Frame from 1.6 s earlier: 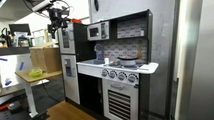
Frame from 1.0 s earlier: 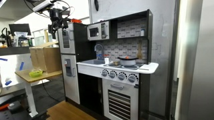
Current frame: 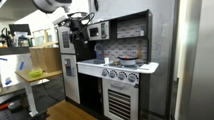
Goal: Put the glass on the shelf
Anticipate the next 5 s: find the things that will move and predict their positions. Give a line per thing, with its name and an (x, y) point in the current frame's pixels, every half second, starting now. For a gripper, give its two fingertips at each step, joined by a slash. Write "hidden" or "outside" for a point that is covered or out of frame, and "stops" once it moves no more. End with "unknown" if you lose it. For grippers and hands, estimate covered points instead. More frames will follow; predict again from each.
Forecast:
small clear and white glass: (107, 61) (107, 61) (107, 61) (107, 61) (107, 61) (107, 61) (107, 61) (107, 61) (106, 61) (106, 60) (107, 56)
gripper: (86, 48)/(77, 50) (100, 51)/(90, 52) (100, 50)/(90, 51) (108, 50)/(97, 51) (113, 54)/(102, 54) (112, 53)/(103, 53) (111, 56)/(102, 56) (112, 58)/(103, 57) (111, 58)/(103, 58) (110, 59)/(104, 58) (112, 55)/(106, 55)

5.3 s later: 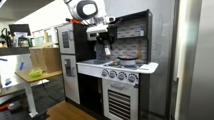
small clear and white glass: (107, 50) (107, 43) (111, 37) (116, 29) (120, 26) (123, 25) (125, 26) (128, 29) (132, 30) (132, 30) (133, 32)
gripper: (111, 49)/(105, 49) (112, 41)/(105, 42) (115, 34)/(108, 36) (121, 26)/(114, 28) (126, 20)/(118, 21) (129, 22)/(121, 23) (130, 23)/(122, 24) (132, 29)/(124, 29) (137, 27)/(129, 27) (135, 28)/(128, 29) (136, 31)/(129, 31)

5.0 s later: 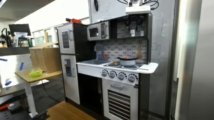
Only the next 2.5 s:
gripper: (136, 31)/(129, 31) (138, 30)/(129, 31) (139, 29)/(127, 30) (139, 30)/(127, 30) (136, 28)/(124, 30) (134, 26)/(122, 28)

